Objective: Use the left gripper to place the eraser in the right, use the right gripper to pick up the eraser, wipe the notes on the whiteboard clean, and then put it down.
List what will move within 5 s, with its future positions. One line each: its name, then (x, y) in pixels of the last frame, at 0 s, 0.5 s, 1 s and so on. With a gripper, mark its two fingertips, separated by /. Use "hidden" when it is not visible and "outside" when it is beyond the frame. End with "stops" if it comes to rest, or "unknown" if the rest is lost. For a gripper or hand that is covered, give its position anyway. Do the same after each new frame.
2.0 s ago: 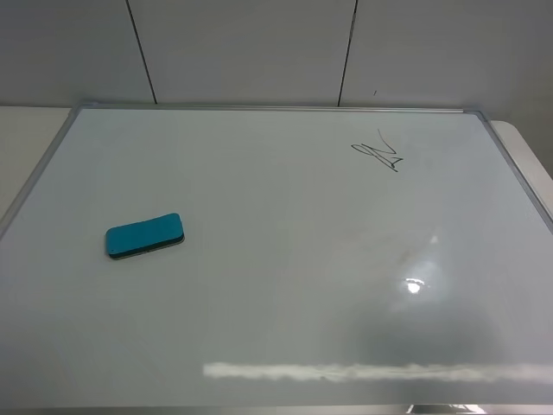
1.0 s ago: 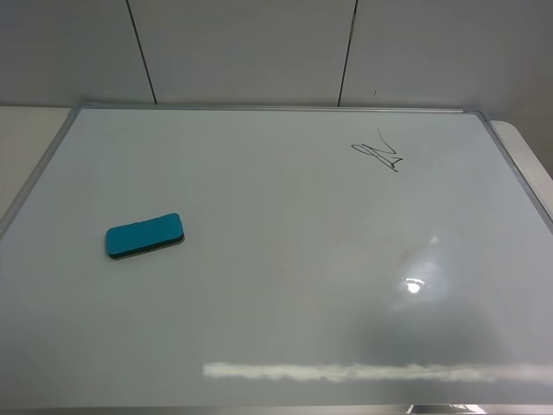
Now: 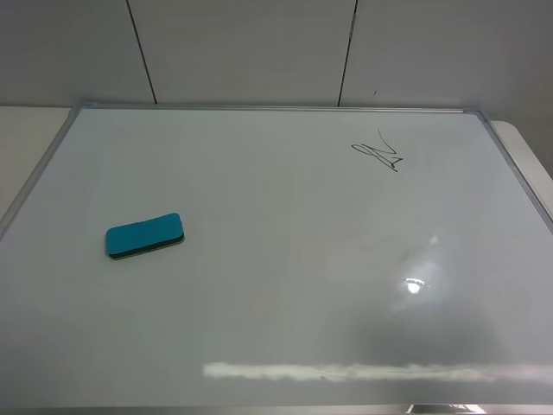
teal whiteboard eraser: (145, 236) (145, 236) (145, 236) (145, 236) (166, 234) (203, 231) (305, 246) (386, 255) (413, 248) (407, 240) (407, 239)
left gripper: outside (20, 204)/(25, 182) (76, 221)/(73, 201) (130, 244)/(121, 222) (157, 253)/(149, 227) (195, 257)/(189, 228) (292, 276)/(295, 242) (371, 283)/(378, 247) (399, 270)/(406, 236) (393, 258)/(400, 226) (398, 232)/(404, 201)

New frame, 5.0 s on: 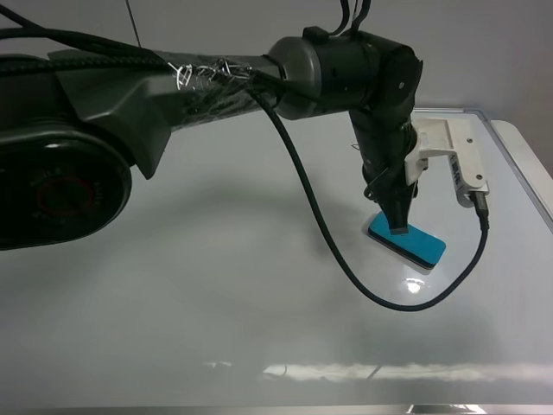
left gripper: (398, 232)/(404, 201) (400, 223)/(414, 204) (332, 152)/(342, 126) (189, 43)/(184, 19) outside outside outside outside outside outside outside

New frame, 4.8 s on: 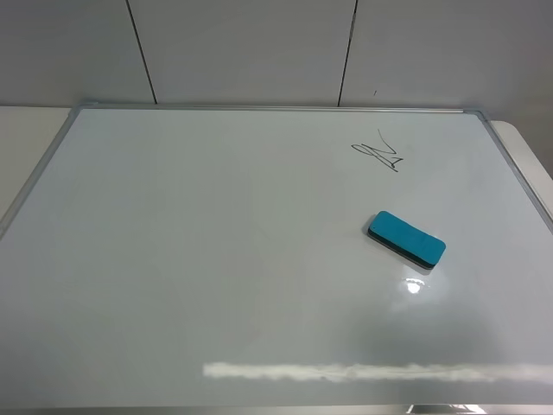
right gripper: outside outside (505, 259)/(536, 234) (470, 256)/(497, 230) (411, 252)/(433, 223) (388, 254)/(411, 223) (384, 259)/(409, 224) (383, 257)/(408, 222) (383, 257)/(408, 222) (387, 252)/(407, 223) (391, 248)/(407, 225)

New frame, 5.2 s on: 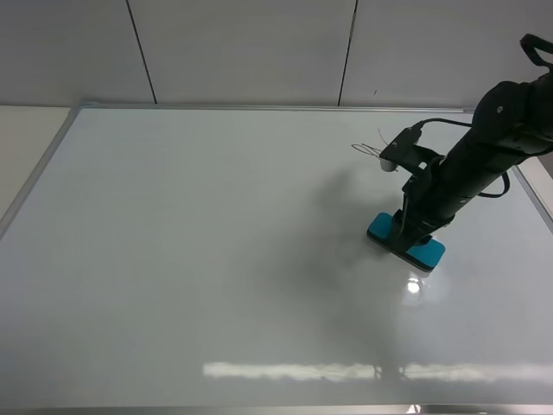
teal whiteboard eraser: (406, 242) (401, 224) (385, 170) (378, 171) (414, 163) (398, 162) (354, 157) (405, 148) (391, 148) (360, 150) (378, 152)
right gripper: (391, 247)/(407, 225) (386, 227)/(403, 206) (366, 163)/(390, 153) (363, 165)/(387, 161) (399, 157)/(423, 153) (383, 157)/(407, 152) (340, 152)/(364, 148) (391, 143)/(415, 140) (377, 144)/(401, 140) (345, 146)/(369, 142) (362, 147)/(387, 143)

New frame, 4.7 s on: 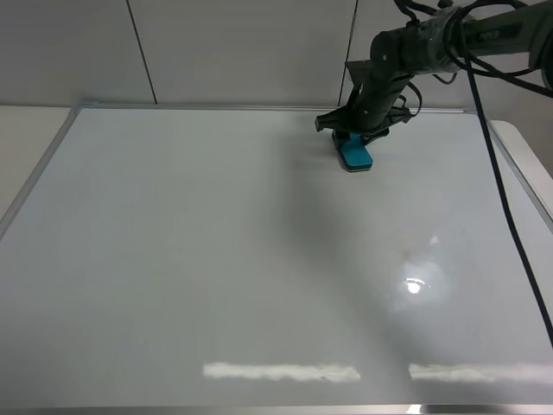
teal whiteboard eraser: (353, 150) (392, 152) (426, 163) (443, 202) (460, 241) (466, 253) stops
right gripper: (338, 146)/(362, 142) (376, 148)/(402, 144) (408, 157)/(435, 153) (421, 193)/(448, 187) (434, 229)/(461, 220) (437, 240)/(466, 230) (468, 169)/(496, 159) outside outside outside outside

